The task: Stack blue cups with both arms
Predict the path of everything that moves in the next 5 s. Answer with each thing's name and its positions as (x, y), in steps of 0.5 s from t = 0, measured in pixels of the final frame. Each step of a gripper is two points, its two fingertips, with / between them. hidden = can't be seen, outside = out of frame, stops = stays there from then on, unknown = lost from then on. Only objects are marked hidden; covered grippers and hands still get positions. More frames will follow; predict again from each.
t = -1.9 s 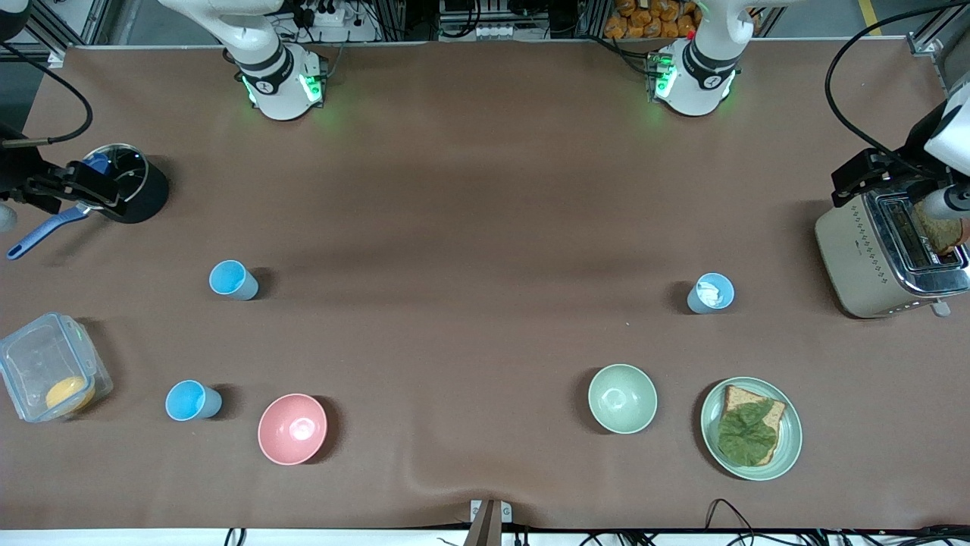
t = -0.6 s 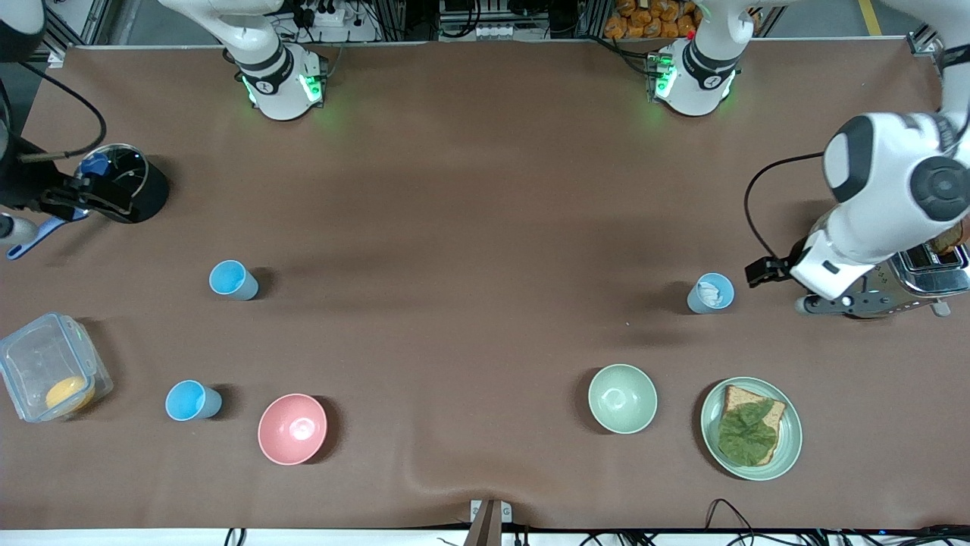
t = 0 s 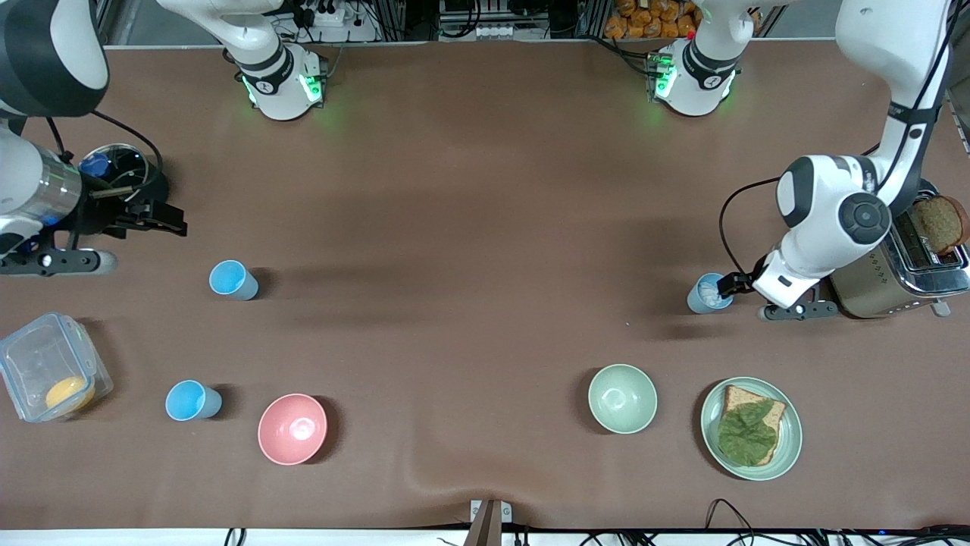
pale blue cup with white contents: (711, 293) (711, 293) (691, 294) (600, 274) (520, 255) (497, 258) (487, 259) stops
bright blue cup: (233, 279) (233, 279) (233, 279) (233, 279) (233, 279) (233, 279) (233, 279) (233, 279) (232, 283) (265, 278) (389, 266)
robot's left gripper: (725, 296)/(766, 293) (721, 299)/(743, 298) (705, 298)/(707, 298) (618, 281)/(620, 281) (527, 252)/(529, 252) (504, 256)/(505, 256) (490, 263)/(507, 253) (516, 263)/(553, 240) (664, 282)/(713, 265) (785, 264)/(846, 256) (835, 225)/(904, 215)
robot's right gripper: (128, 233)/(184, 230) (141, 239)/(193, 239) (122, 245)/(172, 243) (134, 259)/(179, 254) (155, 262)/(197, 259) (177, 274)/(215, 271) (192, 280)/(229, 278) (216, 279)/(233, 278) (218, 285)/(220, 285) (245, 279)/(246, 279) (378, 263)/(380, 263)

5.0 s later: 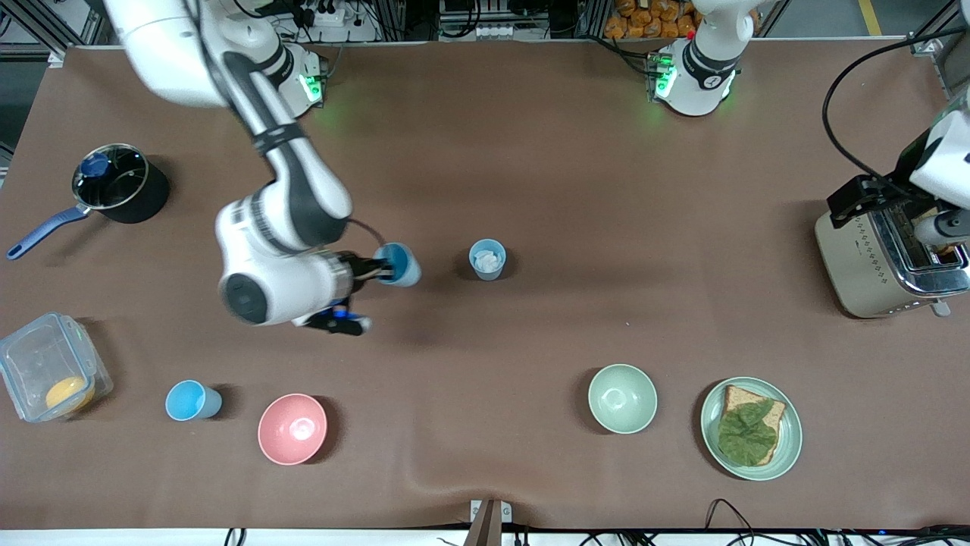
bright blue cup: (397, 265) (460, 245) (484, 243) (486, 245) (487, 249) stops
robot's left gripper: (837, 223)/(906, 214) (858, 196)/(930, 188) (863, 189)/(934, 184) (851, 184)/(920, 181) (843, 173)/(913, 172) (842, 168)/(912, 167) (837, 162)/(904, 160) (836, 153)/(904, 152) (840, 151)/(908, 150) (846, 151)/(915, 151) (847, 151)/(916, 151)
robot's right gripper: (385, 262)/(387, 262) (449, 240)/(451, 241) (474, 239)/(476, 240) (476, 240)/(478, 241) (470, 244)/(473, 245) (445, 249)/(473, 256) (287, 289)/(330, 290) (147, 251)/(200, 247) (57, 202)/(115, 204) (54, 196)/(112, 199) (52, 194)/(110, 198)

